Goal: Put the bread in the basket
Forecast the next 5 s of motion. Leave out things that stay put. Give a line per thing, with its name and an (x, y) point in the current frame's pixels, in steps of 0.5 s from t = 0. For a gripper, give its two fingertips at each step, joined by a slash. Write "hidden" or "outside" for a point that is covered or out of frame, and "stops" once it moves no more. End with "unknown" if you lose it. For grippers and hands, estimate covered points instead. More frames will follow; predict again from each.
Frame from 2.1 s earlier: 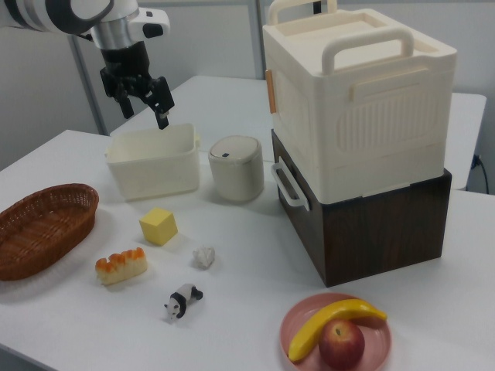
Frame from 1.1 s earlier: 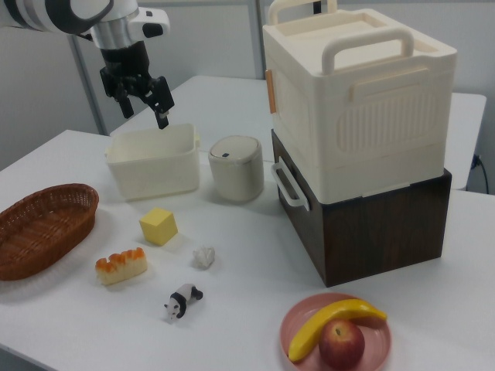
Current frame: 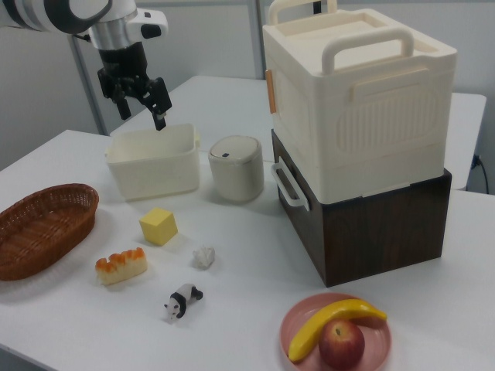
bread loaf: (121, 266) (121, 266) (121, 266) (121, 266) (121, 266) (121, 266) (121, 266) (121, 266) (121, 264) (122, 256) (122, 248)
gripper: (161, 128)/(129, 118) (152, 137)/(120, 127) (145, 138)/(114, 127) (111, 181)/(89, 160) (100, 222)/(83, 199) (104, 236)/(95, 210) (107, 258)/(101, 234) (112, 265)/(106, 242) (116, 269)/(109, 247) (118, 276)/(111, 257) (119, 263)/(116, 258)

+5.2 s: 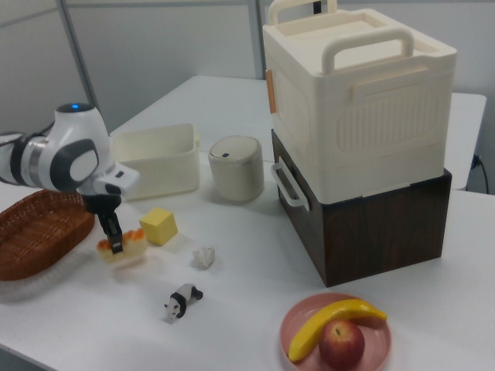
bread loaf: (122, 246) (82, 222) (47, 205) (26, 214) (18, 225) (11, 236) stops
gripper: (118, 252)/(116, 248) (81, 221)/(80, 219) (36, 210)/(34, 208) (26, 218)/(17, 213) (32, 208)/(11, 197) (64, 185)/(42, 177) (128, 152)/(98, 148) (143, 123)/(111, 117) (134, 122)/(101, 115) (139, 118)/(106, 111) (139, 118)/(106, 111)

